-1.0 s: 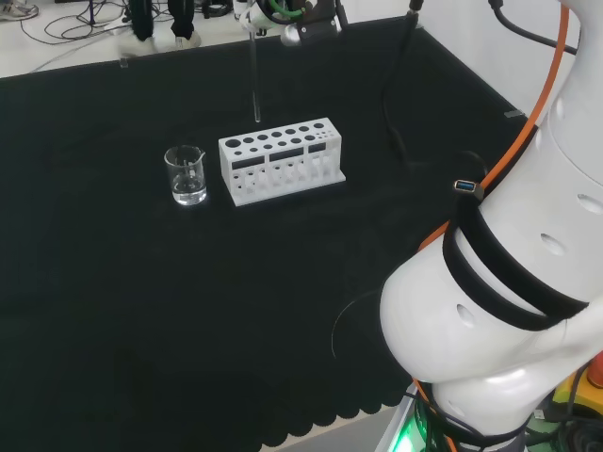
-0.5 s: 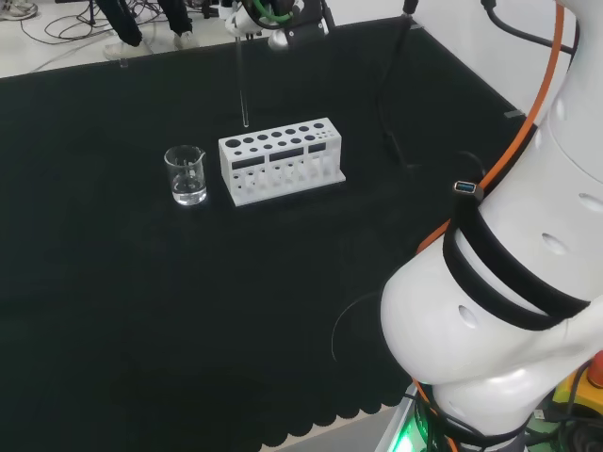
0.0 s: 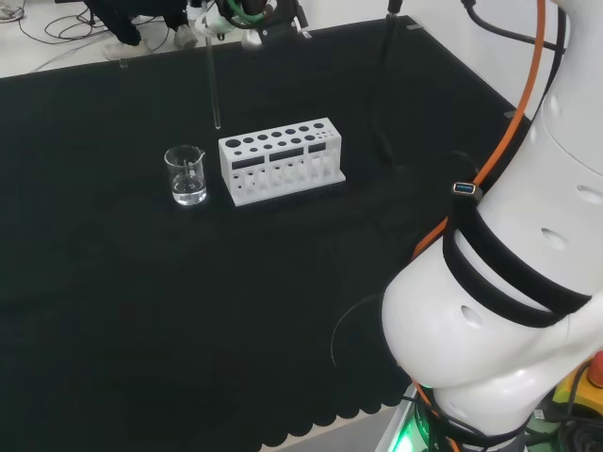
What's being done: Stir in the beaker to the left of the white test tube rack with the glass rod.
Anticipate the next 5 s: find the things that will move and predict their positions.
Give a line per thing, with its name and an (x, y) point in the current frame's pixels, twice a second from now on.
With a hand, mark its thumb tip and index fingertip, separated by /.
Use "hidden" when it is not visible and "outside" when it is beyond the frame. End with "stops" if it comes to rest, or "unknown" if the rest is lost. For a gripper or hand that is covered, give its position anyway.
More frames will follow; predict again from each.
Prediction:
glass rod: (212, 76) (183, 90) (180, 108) (177, 125) (180, 134) (185, 138) (189, 143) (172, 149) (165, 137) (185, 134) (191, 137)
five-fingered robot hand: (209, 32)/(201, 27) (178, 46)/(170, 40) (175, 65)/(167, 59) (173, 84)/(165, 77) (175, 94)/(167, 86) (180, 98)/(173, 91) (184, 104)/(176, 96) (165, 111)/(157, 103) (155, 96)/(147, 89) (180, 94)/(172, 86) (188, 96)/(181, 89)

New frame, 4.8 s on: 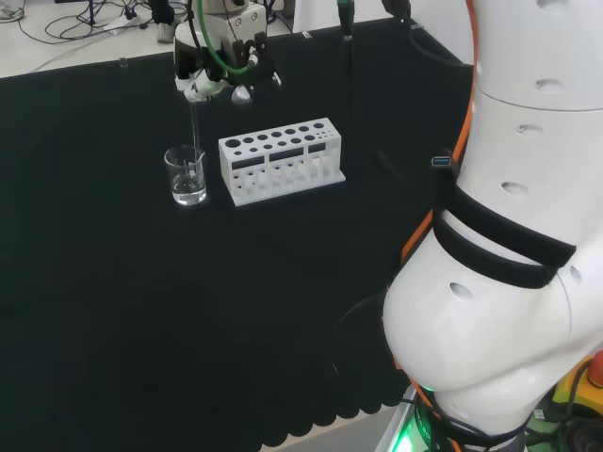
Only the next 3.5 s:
glass rod: (196, 137) (184, 137) (177, 136) (183, 130) stops
five-fingered robot hand: (193, 96)/(186, 89) (181, 97)/(173, 89) (172, 95)/(165, 88) (179, 90)/(171, 82) stops

